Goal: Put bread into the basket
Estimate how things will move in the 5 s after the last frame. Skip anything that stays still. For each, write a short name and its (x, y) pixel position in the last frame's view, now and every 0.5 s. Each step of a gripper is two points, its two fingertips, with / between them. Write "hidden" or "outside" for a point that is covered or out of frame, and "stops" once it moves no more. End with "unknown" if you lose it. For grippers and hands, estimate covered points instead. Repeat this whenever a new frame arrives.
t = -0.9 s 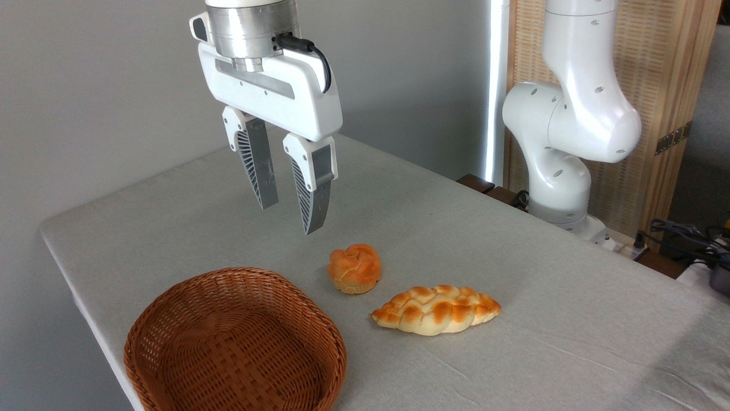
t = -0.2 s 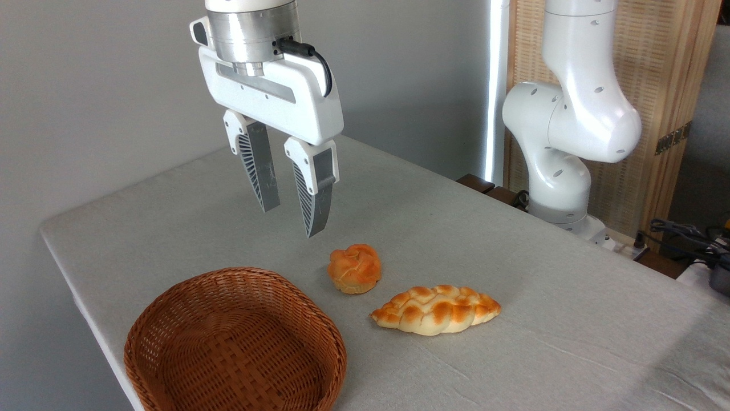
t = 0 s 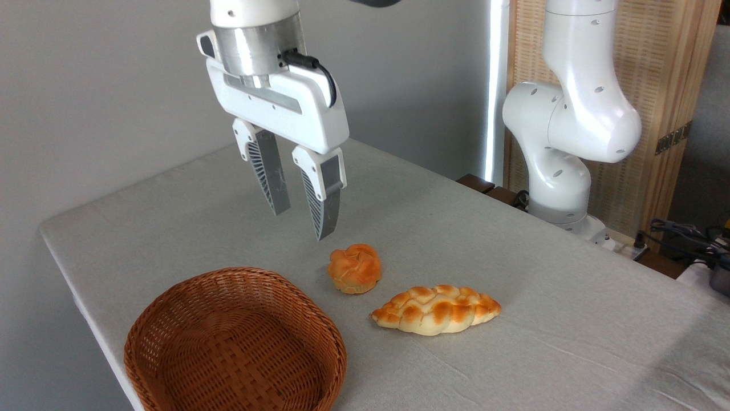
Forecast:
round bread roll: (355, 268) (355, 268) (355, 268) (355, 268) (355, 268) (282, 244) (249, 294) (245, 327) stops
robot gripper: (283, 212)/(326, 237) (314, 232)/(350, 258) (334, 246)/(363, 271) (338, 252)/(361, 271) (342, 257)/(358, 271) (272, 230)/(288, 243) (242, 279)/(251, 294) (235, 294)/(243, 316) (240, 271)/(259, 294) (247, 240)/(279, 262) (254, 210)/(299, 231)

